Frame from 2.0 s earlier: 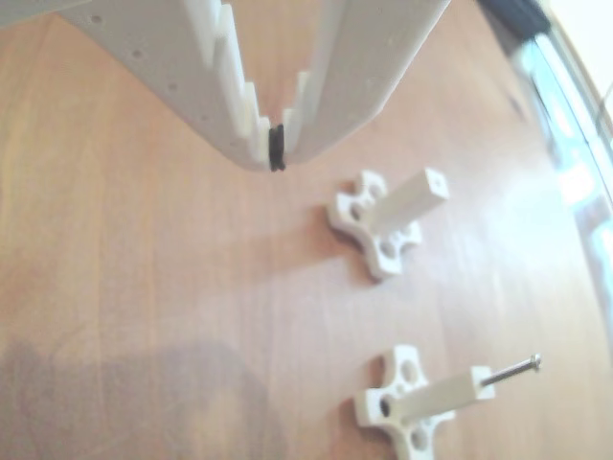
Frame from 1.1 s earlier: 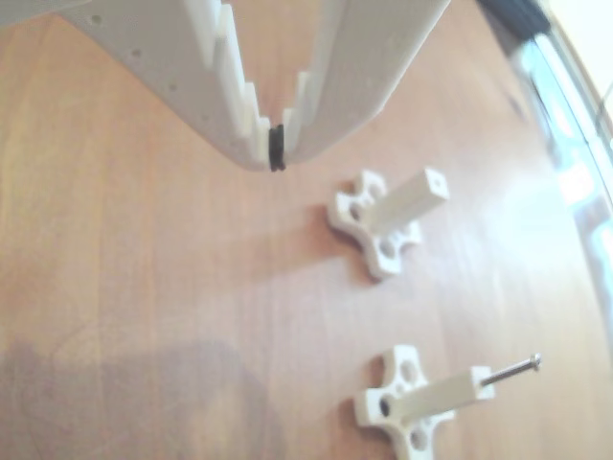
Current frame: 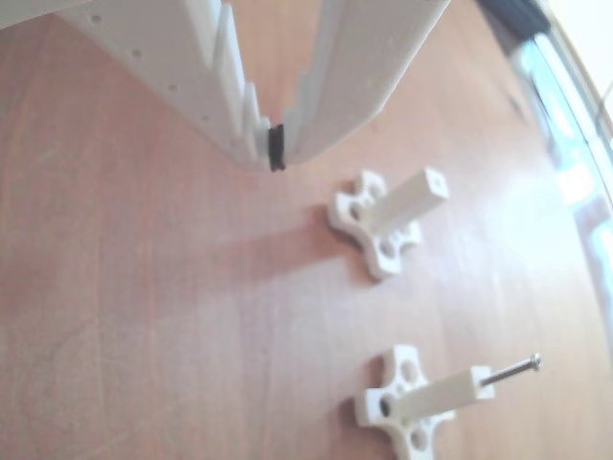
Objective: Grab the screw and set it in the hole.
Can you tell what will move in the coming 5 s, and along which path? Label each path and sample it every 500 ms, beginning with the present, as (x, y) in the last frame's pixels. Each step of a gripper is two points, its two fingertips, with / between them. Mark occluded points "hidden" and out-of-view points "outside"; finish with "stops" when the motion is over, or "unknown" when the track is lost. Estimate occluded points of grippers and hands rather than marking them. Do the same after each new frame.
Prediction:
silver screw: (512, 370) (513, 376) (531, 364) (508, 359) (459, 344) (369, 316) (313, 282) (306, 257) (306, 239) (301, 219) (295, 200)
white gripper: (274, 163)/(282, 162) (274, 163)/(282, 162) (274, 163)/(282, 162) (274, 164)/(282, 163) (274, 165)/(282, 164) (274, 166)/(282, 165) (275, 167)/(291, 167) (275, 167)/(329, 169) (275, 167)/(350, 169) stops

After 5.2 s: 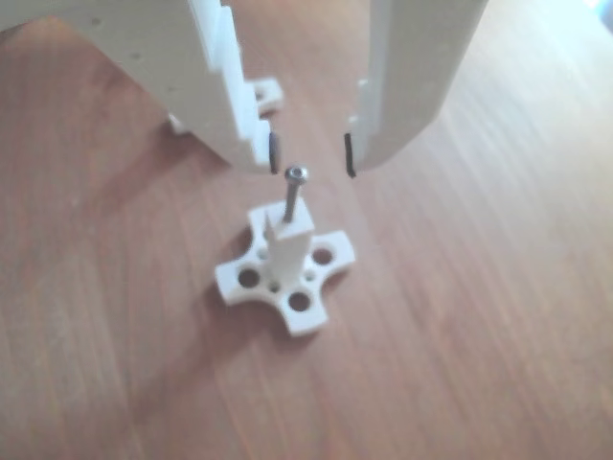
silver screw: (293, 193) (304, 199) (314, 195) (312, 185) (303, 180) (295, 172) (294, 163) (296, 170) (298, 173) (301, 167) (287, 170)
white gripper: (275, 166)/(351, 169) (275, 166)/(351, 169) (275, 166)/(351, 168) (275, 165)/(351, 168) (275, 165)/(351, 168) (275, 166)/(351, 168) (275, 165)/(351, 168) (275, 165)/(351, 169) (275, 166)/(346, 169) (275, 166)/(332, 168) (275, 167)/(329, 169)

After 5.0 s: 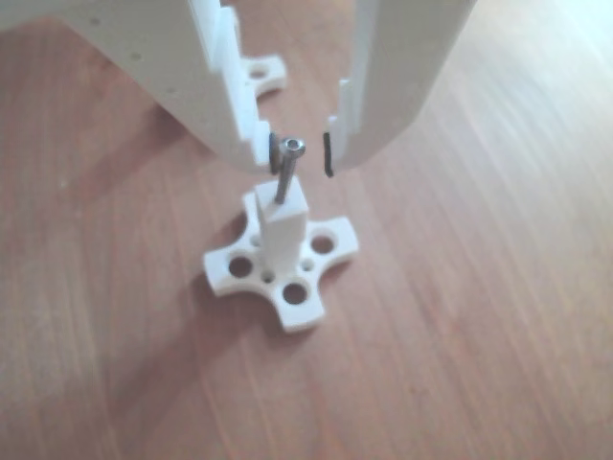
white gripper: (275, 167)/(329, 169) (275, 166)/(316, 168) (274, 166)/(303, 167) (274, 166)/(292, 166) stops

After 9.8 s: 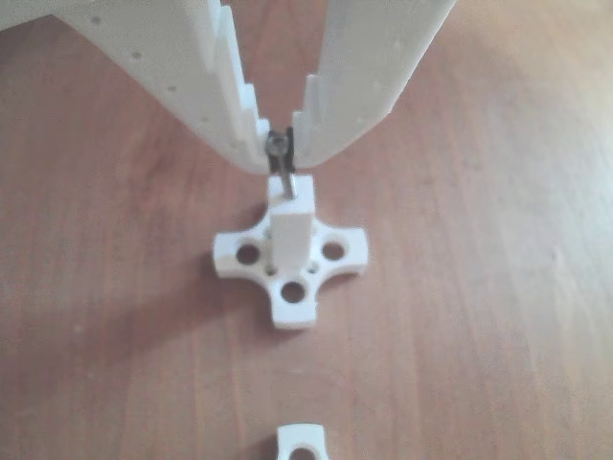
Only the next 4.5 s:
silver screw: (284, 165) (284, 164) (292, 160) (330, 140) (334, 130) (344, 158) (444, 141) (483, 105) (427, 126) (424, 127)
white gripper: (274, 166)/(292, 165) (274, 165)/(294, 164) (275, 165)/(365, 168) (274, 165)/(453, 163) (274, 166)/(470, 161) (274, 165)/(376, 166) (274, 164)/(282, 163) stops

